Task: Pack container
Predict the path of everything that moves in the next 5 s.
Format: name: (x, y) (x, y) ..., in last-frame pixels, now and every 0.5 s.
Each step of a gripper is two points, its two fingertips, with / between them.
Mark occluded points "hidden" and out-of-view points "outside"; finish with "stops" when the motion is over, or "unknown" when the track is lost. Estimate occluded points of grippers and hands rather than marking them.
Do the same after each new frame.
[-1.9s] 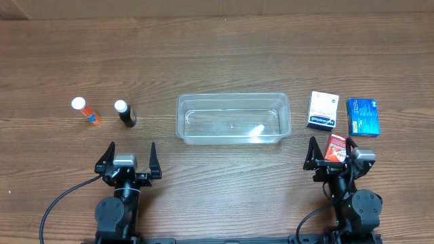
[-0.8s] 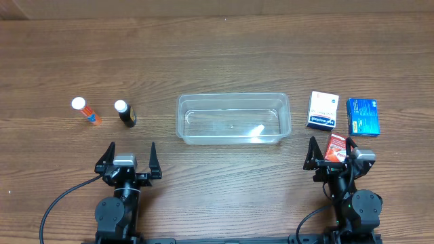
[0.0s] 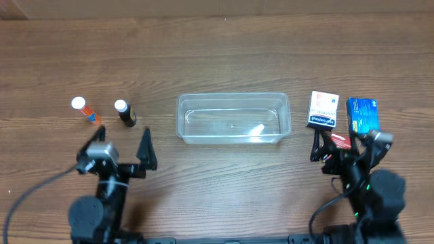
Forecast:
dark bottle with white cap: (125, 114) (125, 114) (125, 114) (125, 114) (139, 104) (194, 99) (197, 113) (191, 111) stops
robot's left gripper: (105, 127)/(146, 128) (125, 119)/(162, 117) (104, 108)/(137, 96) (114, 109)/(129, 104) (119, 110)/(127, 108) (182, 92)/(192, 91) (192, 105)/(200, 104) (183, 105)/(197, 103) (70, 101)/(105, 77) (75, 124)/(95, 109) (83, 114)/(90, 109)
robot's right gripper: (317, 127)/(350, 132) (307, 116)/(342, 124) (310, 120)/(345, 129) stops

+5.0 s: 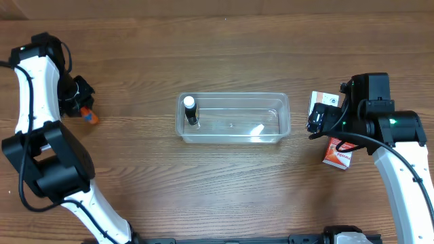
orange tube with white cap: (85, 110) (122, 114) (159, 118) (188, 121) stops
white plaster box: (323, 110) (323, 110) (323, 110) (323, 110) (323, 110) (323, 110) (322, 111) (328, 101) (310, 95) (269, 112) (264, 121)
robot's left gripper: (83, 114)/(90, 109) (171, 110)/(180, 109) (187, 121)/(194, 122) (180, 122)/(200, 123) (172, 81)/(200, 82) (110, 70)/(139, 59) (110, 70)/(139, 59) (107, 71)/(143, 58) stops
robot's right gripper: (310, 120)/(346, 129) (310, 120)/(346, 129) (310, 120)/(346, 129) (310, 120)/(346, 129) (313, 123)/(349, 133) (317, 94)/(351, 102) (308, 109)/(338, 115) (311, 112)/(333, 116) (287, 97)/(314, 96) (253, 120)/(280, 119) (255, 115)/(281, 114)

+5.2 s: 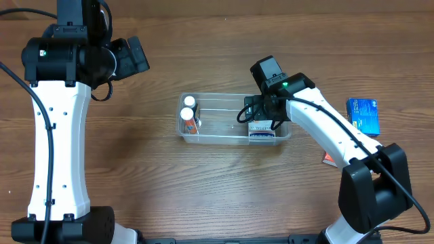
blue box: (363, 117) (363, 117) (363, 117) (363, 117) (363, 116) (328, 110) (240, 97) (235, 115) (234, 122) stops
robot's right gripper: (253, 114)/(285, 113) (319, 69)/(359, 80) (356, 102)/(390, 110) (346, 111)/(378, 113) (347, 119)/(374, 122) (357, 92)/(383, 97) (226, 101)/(253, 99) (221, 117)/(246, 116) (222, 117)/(254, 116) (336, 94)/(373, 116) (320, 137)/(353, 152)

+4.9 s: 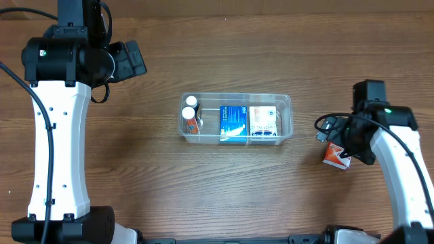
red medicine box: (339, 151) (340, 152) (341, 152) (339, 133) (295, 115) (264, 114) (260, 116) stops
robot's left gripper: (101, 76)/(140, 64) (101, 75)/(140, 62) (101, 75)/(140, 62) (101, 75)/(140, 62) (101, 75)/(140, 62) (101, 75)/(140, 63) (100, 75)/(140, 63) (121, 83)/(162, 84) (104, 151)/(148, 153) (100, 152)/(145, 154) (100, 153)/(145, 154)
robot's right gripper: (324, 136)/(357, 153) (334, 141)/(366, 156) (324, 149)/(354, 162) (328, 154)/(349, 163) (259, 108)/(283, 104) (256, 114)/(280, 112) (264, 79)/(299, 78) (325, 87)/(366, 98) (324, 136)/(361, 148) (324, 136)/(361, 148) (316, 140)/(351, 145)

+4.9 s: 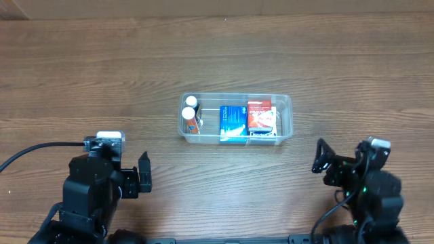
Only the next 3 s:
robot's left gripper: (100, 153)/(145, 154) (101, 153)/(145, 154) (101, 153)/(145, 154) (104, 169)/(146, 170) (110, 143)/(148, 140) (116, 143)/(153, 143) (116, 143)/(153, 143)
robot's right gripper: (320, 141)/(356, 148) (307, 138)/(344, 136) stops

